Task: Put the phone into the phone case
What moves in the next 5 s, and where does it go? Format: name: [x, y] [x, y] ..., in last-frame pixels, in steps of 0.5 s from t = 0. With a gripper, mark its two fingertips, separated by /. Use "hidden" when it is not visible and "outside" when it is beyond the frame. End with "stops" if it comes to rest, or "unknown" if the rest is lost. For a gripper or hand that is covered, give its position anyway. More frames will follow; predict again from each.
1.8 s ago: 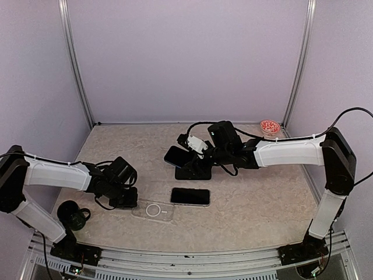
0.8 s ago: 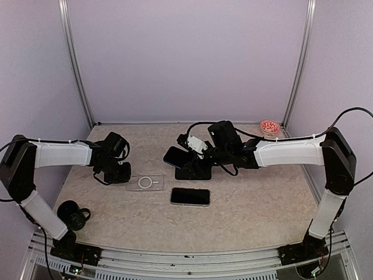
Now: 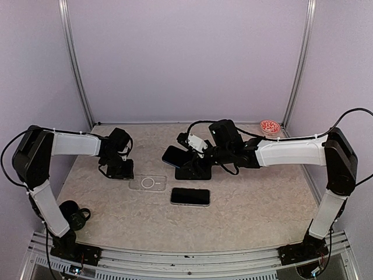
black phone with blue edge: [181, 158] [179, 160] [177, 161] [176, 162] [174, 165] [174, 165] [171, 168] [168, 157] [167, 144] [171, 142] [174, 143]
robot's left gripper: [123, 177]/[133, 177] [131, 138]/[145, 132] [153, 155]/[164, 149] [162, 159]/[170, 153] [167, 160]/[172, 155] [169, 157]/[169, 156] [165, 162]/[165, 161] [155, 143]/[155, 142] [154, 137]/[154, 136] [158, 136]/[158, 136] [161, 136]/[161, 136]
robot's right gripper: [181, 168]/[189, 153] [180, 170]/[187, 156] [179, 170]/[186, 155] [178, 173]/[184, 158] [175, 175]/[180, 159] [175, 174]/[181, 157] [177, 166]/[187, 143] [191, 152]/[199, 138] [192, 140]/[190, 136] [188, 141]/[184, 139] [181, 143]/[178, 143]

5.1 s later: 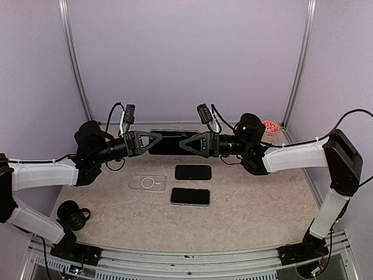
black phone with blue edge: [174, 143] [175, 145] [174, 144] [173, 144] [173, 144] [174, 145] [175, 145] [174, 149] [173, 152] [171, 155] [167, 160]
robot's left gripper: [161, 136]/[161, 136] [162, 138]/[162, 138] [162, 139]/[162, 138] [160, 137]/[160, 137] [160, 137]/[160, 137] [161, 138]/[161, 138] [162, 139]/[162, 138] [156, 136]/[158, 134] [134, 140]/[143, 133] [121, 160]/[134, 149] [122, 173]/[135, 161]
robot's right gripper: [180, 145]/[177, 144] [177, 147]/[175, 146] [178, 146]/[177, 146] [182, 144]/[181, 144] [183, 143]/[181, 143] [180, 144]/[179, 144] [178, 146]/[178, 146] [178, 149]/[178, 149] [180, 156]/[180, 156] [177, 155]/[177, 156] [169, 158]/[170, 158]

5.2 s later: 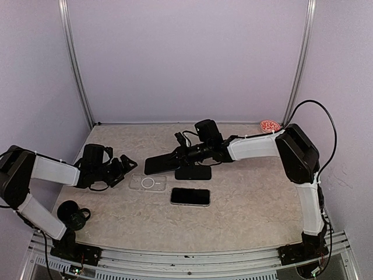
black phone with blue edge: [163, 163] [158, 171] [156, 174] [153, 177] stops
robot's left gripper: [123, 176]/[136, 164] [127, 178]/[138, 166] [129, 177]/[139, 166] [130, 179]/[140, 168] [132, 181]/[142, 169] [132, 180]/[143, 168] [133, 179]/[143, 167] [131, 179]/[141, 166] [132, 177]/[141, 166] [133, 181]/[143, 170] [137, 182]/[146, 172]
robot's right gripper: [164, 163]/[165, 163] [159, 171]/[159, 171] [156, 174]/[157, 174] [154, 176]/[154, 177] [153, 177]/[153, 178] [152, 178]/[152, 179] [151, 178]/[151, 178] [152, 178]/[152, 179] stops

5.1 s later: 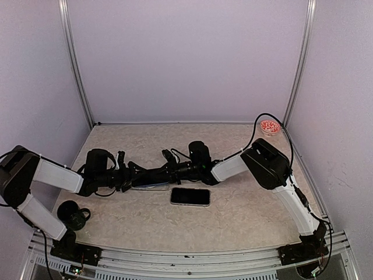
clear phone case: [150, 182] [149, 180] [149, 180] [149, 177] [149, 177] [149, 176] [148, 174] [146, 170] [145, 166] [148, 162] [153, 159]
black phone with blue edge: [150, 177] [149, 175] [149, 174] [150, 172] [150, 172] [150, 171] [148, 170] [146, 168] [145, 164] [148, 161] [153, 158]
robot's left gripper: [139, 181]/[147, 172] [140, 179]/[146, 173] [140, 179]/[145, 174] [141, 173]/[145, 169] [142, 173]/[144, 171] [142, 172]/[144, 170] [141, 171]/[142, 169] [139, 168]/[139, 167] [136, 163]/[137, 162] [140, 160]/[141, 160] [144, 158]/[144, 157]
robot's right gripper: [153, 177]/[153, 177] [152, 175]/[152, 175] [152, 174]/[152, 175] [151, 172]/[153, 176] [151, 172]/[154, 176] [152, 170]/[157, 176] [154, 169]/[159, 174] [156, 166]/[161, 171] [168, 163]/[174, 167] [174, 163]/[177, 166] [178, 161]/[176, 164]

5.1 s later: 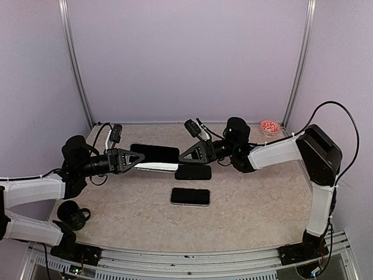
clear phone case: [154, 158] [154, 159] [155, 159] [151, 168] [150, 168] [152, 169] [153, 171] [154, 171] [155, 171] [156, 166] [157, 162]
black phone with blue edge: [154, 157] [154, 158] [155, 159] [151, 167] [150, 167] [152, 168] [153, 170] [154, 171] [155, 171] [156, 166] [157, 162]
robot's left gripper: [144, 157]/[144, 157] [145, 156]/[145, 155] [146, 156]/[145, 156] [145, 160]/[146, 158] [146, 161]/[147, 160] [147, 159]/[148, 158] [149, 162]/[150, 161] stops
robot's right gripper: [179, 159]/[177, 162] [180, 161]/[176, 163] [178, 163]/[176, 163] [172, 170]/[172, 171] [171, 169]/[171, 170] [172, 167]/[172, 169] [173, 162]/[172, 165] [174, 164]/[174, 164] [175, 163]/[174, 164] [178, 155]/[178, 156] [179, 155]/[179, 157]

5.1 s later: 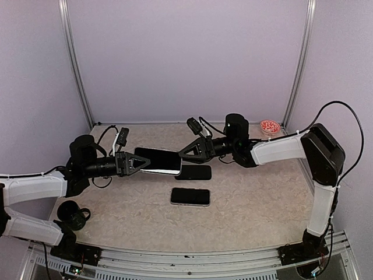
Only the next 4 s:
clear phone case: [157, 160] [154, 154] [153, 154] [153, 153] [153, 153] [154, 156] [158, 164] [163, 170] [164, 171]
black phone with blue edge: [157, 160] [154, 154] [153, 154] [153, 153] [153, 153] [154, 156] [158, 164] [163, 169] [164, 171]
robot's left gripper: [149, 162]/[149, 161] [146, 155]/[146, 155] [146, 155]/[146, 154] [145, 155]/[145, 154] [145, 155]/[146, 155] [146, 157]/[146, 156] [150, 165]/[150, 164] [155, 172]/[156, 171] [156, 171]/[157, 170]
robot's right gripper: [180, 154]/[179, 157] [180, 156]/[178, 159] [174, 159]/[173, 161] [172, 159]/[172, 160] [173, 162]/[178, 160] [188, 162]/[196, 146] [192, 169]/[198, 144] [176, 176]/[180, 148] [167, 188]/[170, 160]

